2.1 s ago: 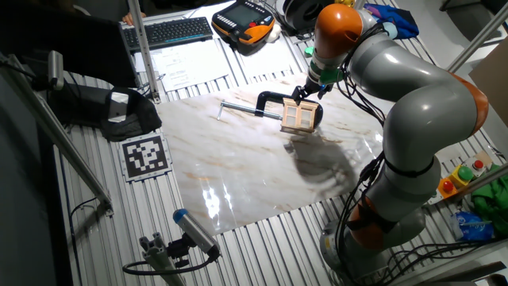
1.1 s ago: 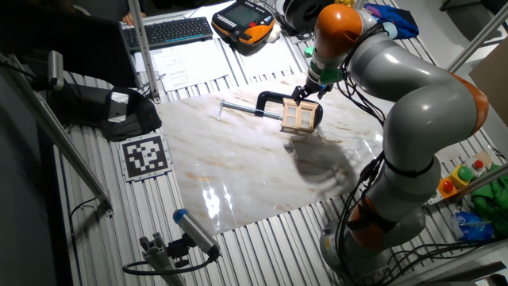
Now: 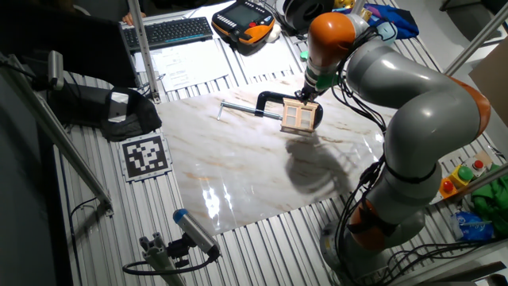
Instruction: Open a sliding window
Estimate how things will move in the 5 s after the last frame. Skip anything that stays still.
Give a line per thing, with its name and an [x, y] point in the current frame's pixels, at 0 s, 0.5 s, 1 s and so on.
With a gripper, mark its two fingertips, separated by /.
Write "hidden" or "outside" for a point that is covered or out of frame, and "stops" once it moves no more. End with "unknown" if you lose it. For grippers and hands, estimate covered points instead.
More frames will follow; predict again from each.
gripper: [305, 103]/[310, 101] [305, 102]/[305, 102] [304, 103]/[304, 103] [301, 104]/[301, 104] [301, 105]/[301, 105] [302, 107]/[302, 107] [302, 109]/[302, 109] [302, 113]/[302, 113] [300, 116]/[300, 116] [299, 119]/[299, 119] [301, 120]/[301, 120]

